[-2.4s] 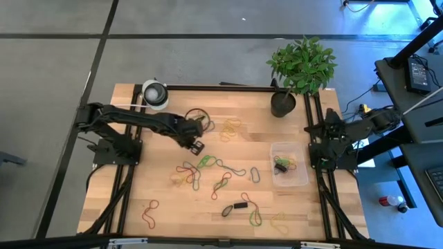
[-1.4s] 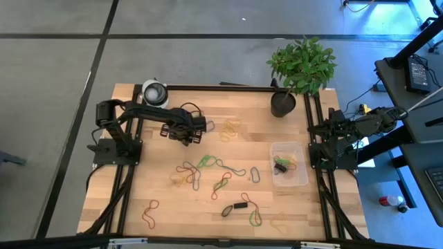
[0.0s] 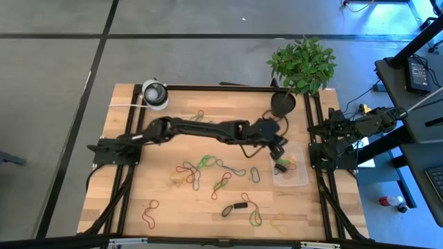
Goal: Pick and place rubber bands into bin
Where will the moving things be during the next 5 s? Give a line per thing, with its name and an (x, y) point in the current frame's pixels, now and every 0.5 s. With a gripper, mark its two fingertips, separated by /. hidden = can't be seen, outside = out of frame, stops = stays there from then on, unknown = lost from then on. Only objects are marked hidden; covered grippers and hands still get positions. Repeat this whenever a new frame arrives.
robot's left gripper: (284, 140)/(284, 140) (285, 152)/(286, 155) (278, 147)/(281, 151) (268, 149)/(268, 149) (250, 159)/(250, 159) (219, 149)/(219, 149) (211, 153)/(211, 153) stops
robot's right gripper: (307, 130)/(307, 130) (307, 131)/(307, 130) (307, 131)/(307, 131) (296, 133)/(296, 133) (274, 136)/(274, 136) (243, 130)/(243, 130) (229, 131)/(230, 129) (231, 135)/(236, 131) (235, 132)/(238, 130) (235, 130)/(236, 130) (241, 119)/(241, 119)

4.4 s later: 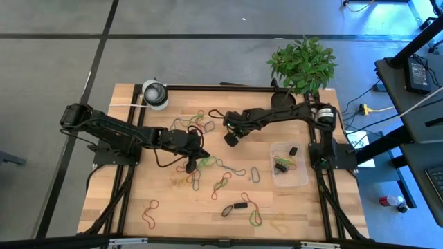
yellow rubber band: hidden (234, 132) hidden hidden hidden hidden (286, 173) stops
robot's left gripper: (210, 156)/(210, 156) (210, 154)/(210, 154) (211, 153)/(211, 153) (211, 151)/(211, 151) (211, 151)/(211, 151) (211, 151)/(211, 151) (209, 151)/(210, 152) (211, 143)/(213, 148) (212, 147)/(215, 151) (213, 154)/(216, 158) (210, 156)/(211, 160)
robot's right gripper: (237, 132)/(237, 132) (237, 121)/(237, 121) (270, 124)/(270, 124) (295, 146)/(295, 146) (290, 167)/(291, 167) (286, 168)/(289, 166) (285, 166)/(288, 164) (290, 153)/(290, 153) (300, 153)/(300, 152) (306, 150)/(306, 150) (308, 149)/(308, 149)

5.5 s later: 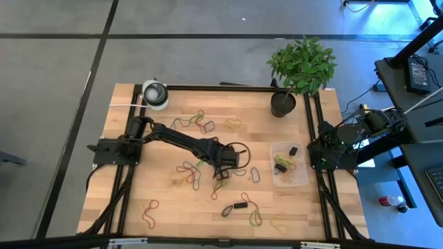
robot's left gripper: (222, 159)/(222, 159) (257, 149)/(257, 149) (277, 152)/(277, 152) (276, 159)/(277, 160) (284, 150)/(286, 156) (298, 148)/(300, 155) (296, 151)/(297, 158) (263, 152)/(263, 152) (236, 147)/(236, 147) (207, 143)/(207, 143) (201, 143)/(202, 143)
robot's right gripper: (307, 149)/(307, 148) (307, 149)/(307, 148) (306, 148)/(306, 148) (306, 147)/(306, 147) (306, 147)/(306, 147) (305, 147)/(305, 146) (304, 146)/(304, 146) (304, 146)/(304, 146) (294, 149)/(294, 149) (267, 158)/(267, 158) (242, 160)/(242, 160)

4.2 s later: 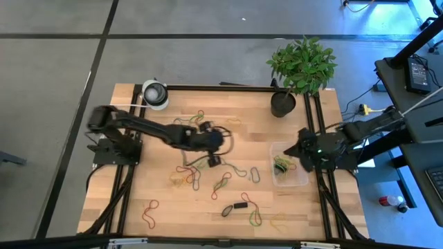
gray-blue rubber band: (233, 167) (233, 167) (233, 167) (233, 167) (234, 164) hidden hidden (290, 171) stops
robot's left gripper: (222, 144)/(222, 144) (202, 143)/(202, 143) (201, 144)/(201, 144) (200, 146)/(200, 146) (200, 146)/(200, 146) (202, 146)/(202, 146) (202, 145)/(202, 145) (202, 144)/(202, 144) (202, 144)/(202, 144) (205, 138)/(205, 138) (207, 135)/(208, 139)
robot's right gripper: (283, 154)/(283, 154) (257, 159)/(257, 159) (233, 162)/(235, 159) (231, 170)/(232, 164) (239, 164)/(239, 163) (261, 143)/(261, 143) (293, 153)/(293, 153) (295, 164)/(295, 164) (293, 166)/(298, 163) (288, 161)/(292, 158) (292, 152)/(292, 151)

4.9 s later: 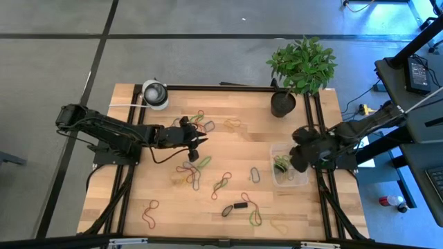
yellow rubber band: (279, 223) (279, 223) (279, 223) (279, 223) hidden hidden hidden hidden (280, 162) hidden (285, 164)
robot's left gripper: (207, 135)/(208, 139) (208, 142)/(208, 142) (202, 153)/(202, 153) (190, 155)/(190, 155) (185, 156)/(185, 156) (185, 156)/(185, 156) (187, 154)/(187, 154) (189, 154)/(189, 154) (189, 154)/(189, 154) (190, 150)/(190, 151) (214, 161)/(214, 161)
robot's right gripper: (291, 152)/(291, 152) (293, 151)/(293, 151) (282, 164)/(282, 164) (288, 208)/(288, 208) (275, 227)/(281, 223) (275, 226)/(278, 224) (276, 200)/(276, 200) (289, 163)/(289, 163) (293, 166)/(294, 165) (287, 165)/(293, 162) (291, 147)/(292, 147)

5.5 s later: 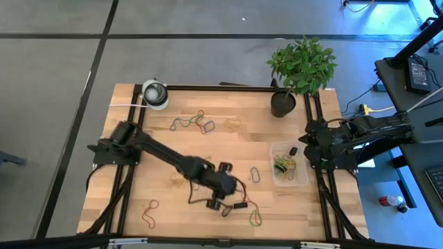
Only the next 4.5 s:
black rubber band: (227, 210) hidden hidden hidden hidden hidden (280, 161) hidden hidden (280, 161)
robot's left gripper: (232, 188)/(230, 194) (228, 207)/(226, 212) (229, 201)/(229, 202) (257, 159)/(257, 159) (278, 147)/(278, 147) (280, 160)/(280, 163) (279, 149)/(280, 154) (265, 168)/(265, 168) (231, 171)/(231, 171) (200, 164)/(200, 164)
robot's right gripper: (299, 140)/(299, 140) (303, 139)/(303, 139) (303, 139)/(303, 139) (303, 139)/(303, 139) (303, 139)/(303, 139) (303, 139)/(303, 139) (300, 140)/(300, 140) (287, 144)/(287, 143) (256, 157)/(256, 157) (235, 167)/(235, 165)

